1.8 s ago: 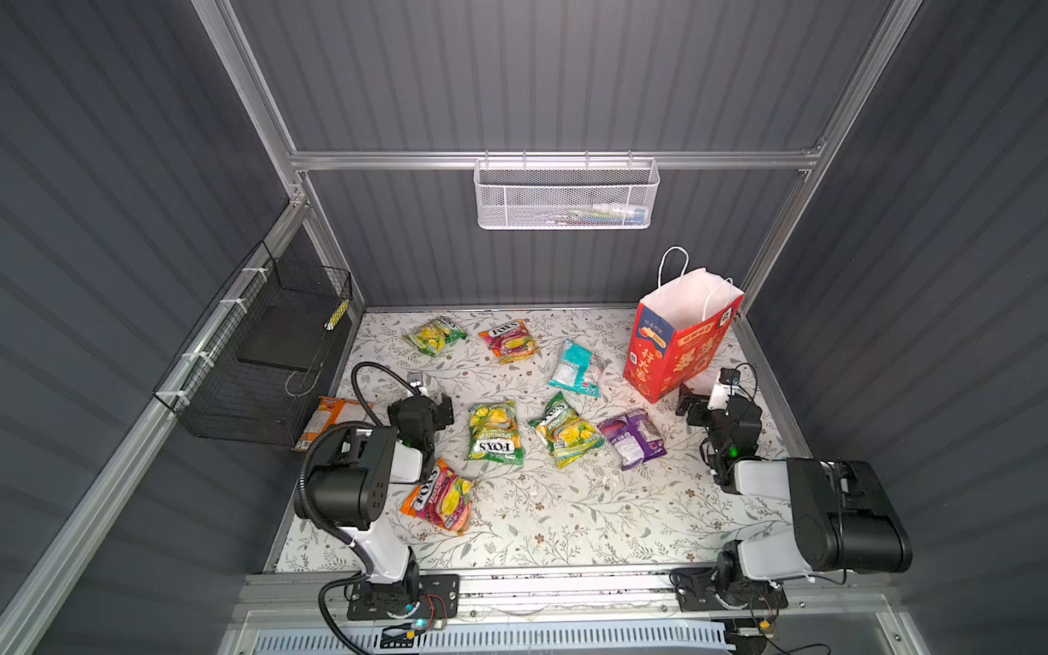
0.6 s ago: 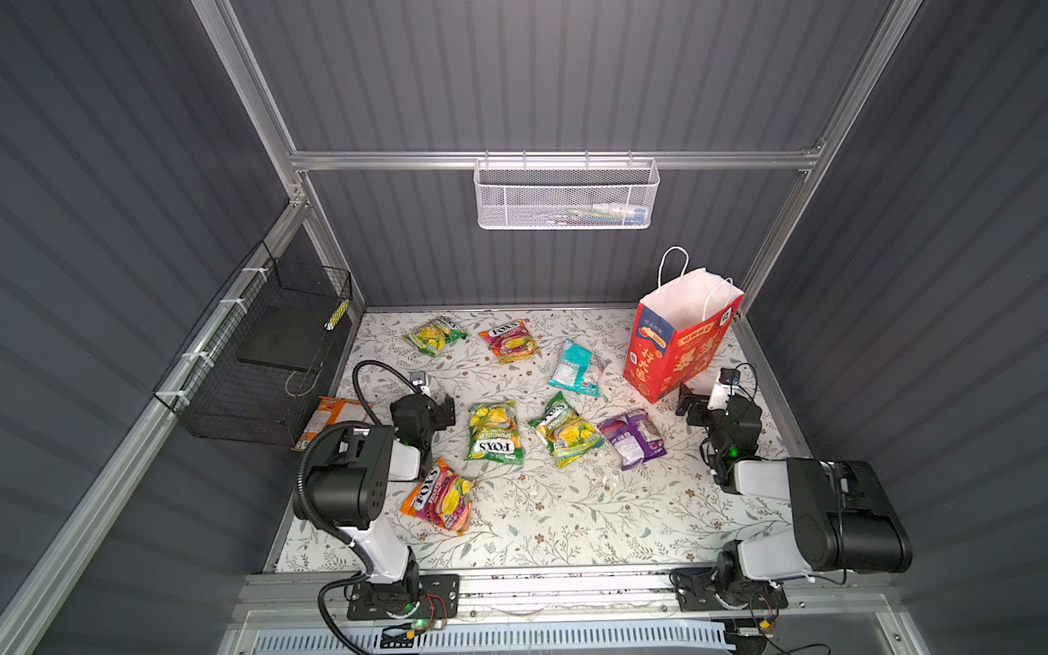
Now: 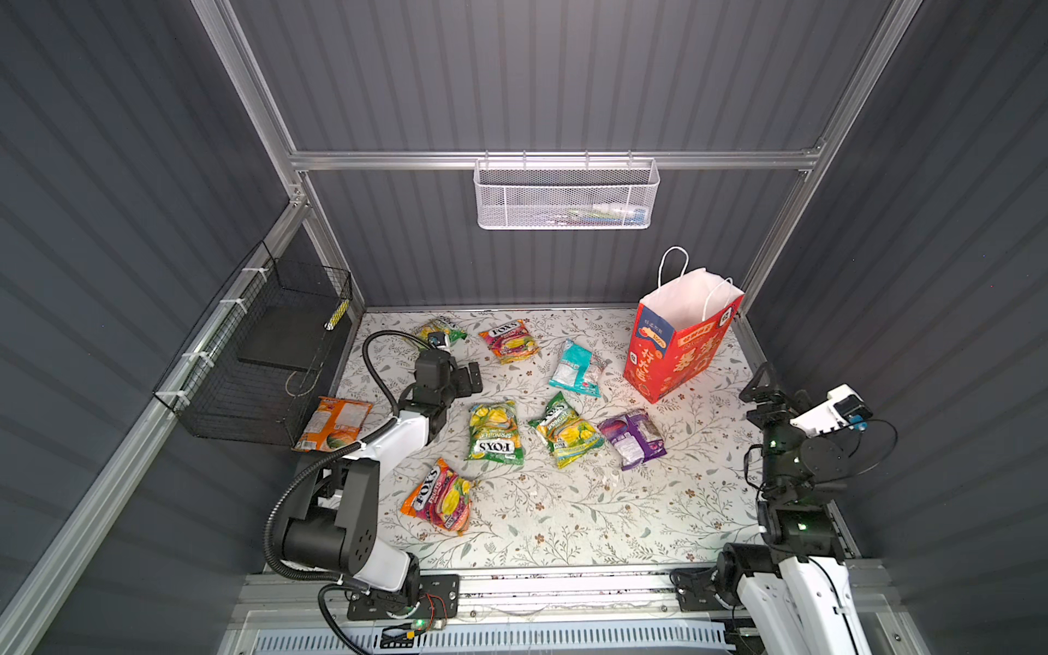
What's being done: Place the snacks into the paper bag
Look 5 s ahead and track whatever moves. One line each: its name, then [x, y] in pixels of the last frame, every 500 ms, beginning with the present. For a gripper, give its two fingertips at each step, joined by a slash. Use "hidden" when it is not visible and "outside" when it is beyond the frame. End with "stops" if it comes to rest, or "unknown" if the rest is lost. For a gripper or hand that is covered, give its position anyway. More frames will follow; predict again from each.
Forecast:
orange snack packet: [334, 424] [334, 424] hidden [342, 418] [349, 417] [360, 416] [391, 413] [423, 405] [448, 378] [468, 363] [471, 365]
robot's left gripper: [438, 371]/[476, 366] [412, 411]/[449, 393] [366, 420]/[400, 404] [336, 423]/[367, 402] [339, 419]/[359, 402] [361, 418]/[369, 411] [418, 410]/[424, 405] [439, 397]/[444, 394] [451, 373]/[455, 370] [477, 365]/[482, 363] [479, 369]/[483, 368]
robot's right gripper: [767, 366]/[801, 390] [709, 360]/[738, 383] [686, 357]/[715, 378] [690, 335]/[720, 359] [682, 344]/[709, 368] [687, 347]/[715, 371] [690, 351]/[719, 375] [693, 356]/[724, 380] [709, 344]/[741, 374] [715, 298]/[741, 336] [697, 319]/[716, 349]

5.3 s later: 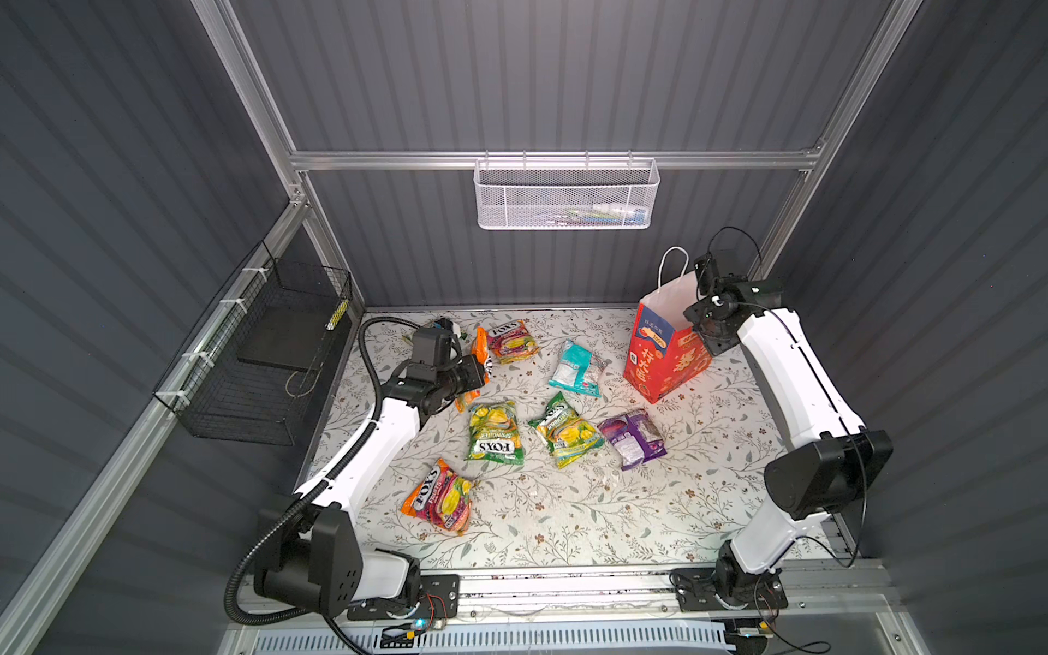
red paper bag: [680, 336] [680, 336] [681, 324] [645, 321] [589, 351] [581, 360] [583, 362] [590, 362] stops
orange snack packet: [473, 367] [475, 365] [479, 366] [482, 350] [515, 313] [598, 285] [606, 305] [602, 324] [594, 338] hidden hidden
robot's left gripper: [479, 369]/[483, 368] [479, 368]/[483, 366] [482, 368]/[486, 367] [488, 362]/[492, 360] [486, 298]/[489, 297] [592, 295]/[595, 296] [605, 315]/[608, 315] [596, 330]/[600, 330] [593, 338]/[609, 339] [594, 324]/[631, 327] [587, 306]/[628, 314]
robot's right gripper: [699, 318]/[714, 341] [699, 324]/[704, 331] [702, 327]/[703, 328] [678, 311]/[678, 311] [618, 354]/[618, 354] [612, 351]/[612, 351] [613, 352]/[613, 352] [618, 353]/[619, 353] [622, 353]/[622, 353] [624, 359]/[624, 359] [629, 359]/[629, 359]

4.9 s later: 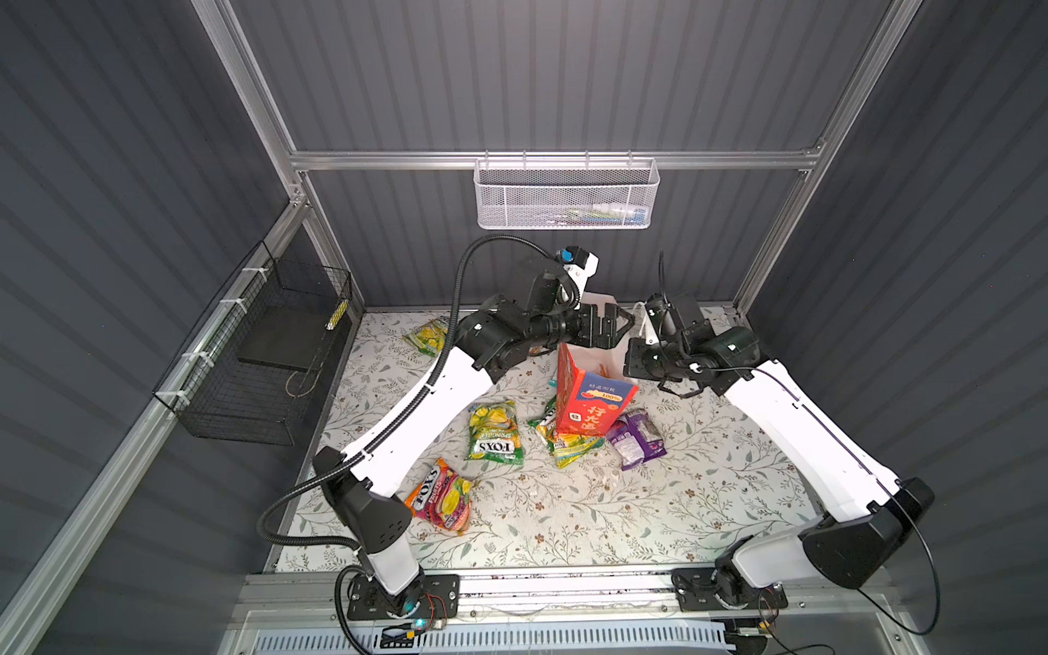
green and yellow candy packet: [436, 336] [436, 336] [436, 336] [436, 336] [436, 336] [439, 336] [439, 336] [439, 335] [449, 332] [470, 329] [484, 328]
robot's left gripper: [593, 315]/[633, 321] [505, 325]/[554, 333] [458, 375]/[497, 361] [430, 379]/[449, 350] [427, 362]/[437, 336] [432, 356]/[437, 340] [433, 349]/[434, 343] [432, 344]/[433, 342] [431, 333]/[432, 332] [456, 329]/[457, 328] [475, 335]/[477, 334]

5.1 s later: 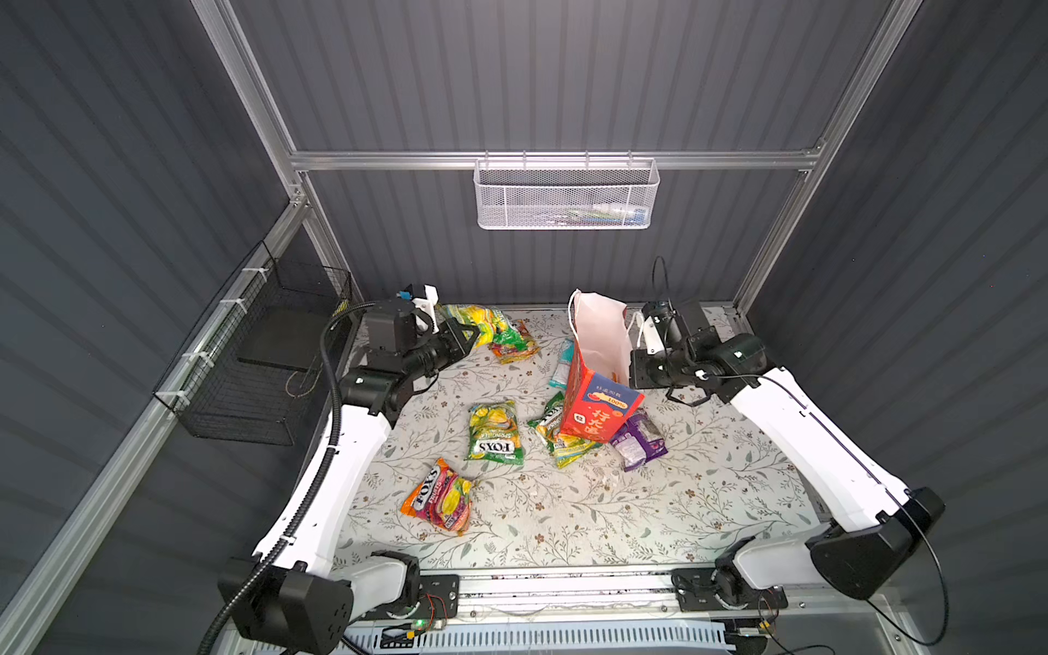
green and yellow candy packet: [486, 327] [491, 254] [591, 284] [591, 305] [596, 311] [585, 260] [594, 304] [598, 343] [602, 379] stops
robot's left gripper: [475, 330]/[477, 329] [482, 265]/[484, 265] [607, 308]/[609, 308] [580, 306]/[583, 306] [591, 314]/[594, 315] [575, 266]/[578, 267] [584, 309]/[587, 310] [590, 336]/[593, 336] [590, 320]/[619, 330] [541, 321]/[590, 337] [469, 379]/[520, 383]

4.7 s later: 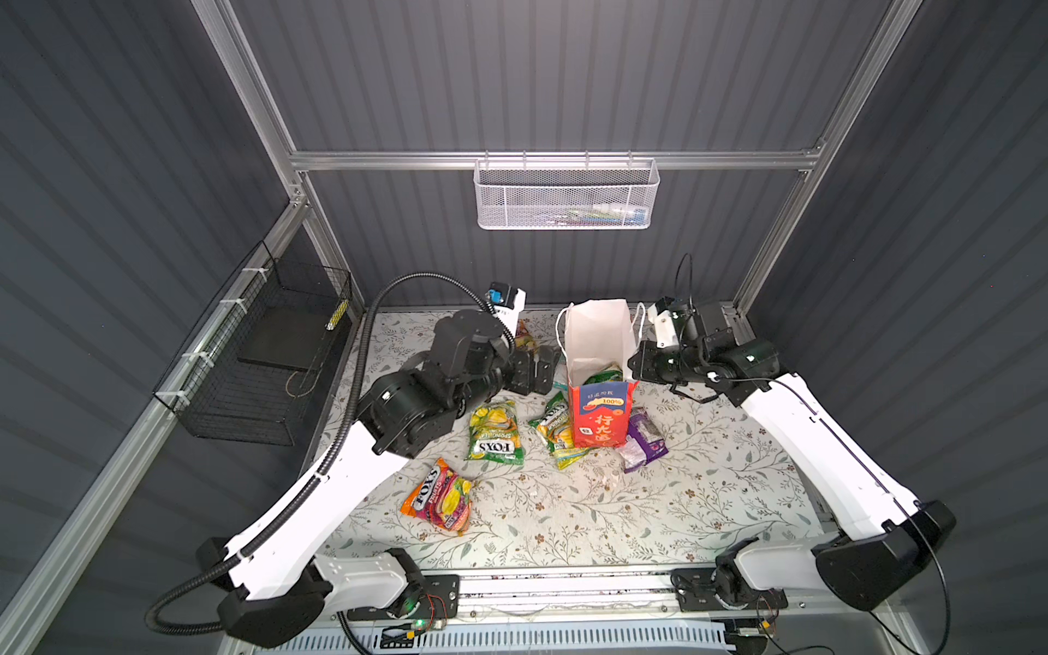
red and orange Fox's packet: [439, 496] [439, 496] [439, 496] [441, 501] [444, 504] [450, 497] [459, 470] [473, 433] [511, 364] [566, 323] [600, 329]
robot's left gripper: [509, 339]/[559, 351] [459, 420]/[507, 420] [430, 483]/[474, 471] [426, 498]/[468, 483] [435, 497]/[461, 485] [447, 488]/[460, 482] [459, 452]/[471, 449] [474, 415]/[486, 412] [506, 355]/[518, 353] [567, 303]/[577, 302] [610, 315]/[620, 314]

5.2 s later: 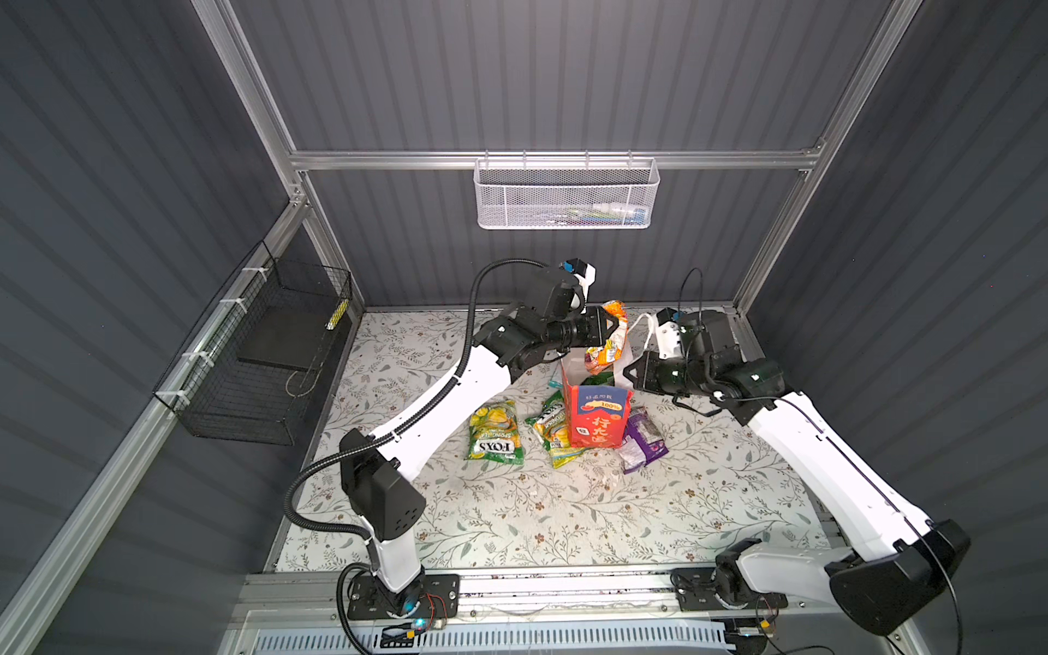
red and orange Fox's packet: [606, 337] [604, 356] [596, 375] stops
robot's left gripper: [608, 323]/[618, 322] [596, 338]/[612, 337] [600, 336]/[631, 335] [594, 308]/[632, 315] [496, 372]/[541, 374] [453, 423]/[493, 411] [468, 439]/[502, 424] [475, 437]/[497, 426] [482, 433]/[492, 427] [479, 415]/[486, 411] [463, 445]/[488, 432]
robot's right gripper: [623, 370]/[624, 370] [629, 377]/[629, 377] [630, 375]/[631, 375] [638, 377]/[638, 377] [636, 376]/[636, 376] [627, 373]/[627, 373] [635, 384]/[635, 384] [636, 389]/[636, 389] [633, 385]/[633, 385] [632, 384]/[633, 384] [626, 378]/[626, 378]

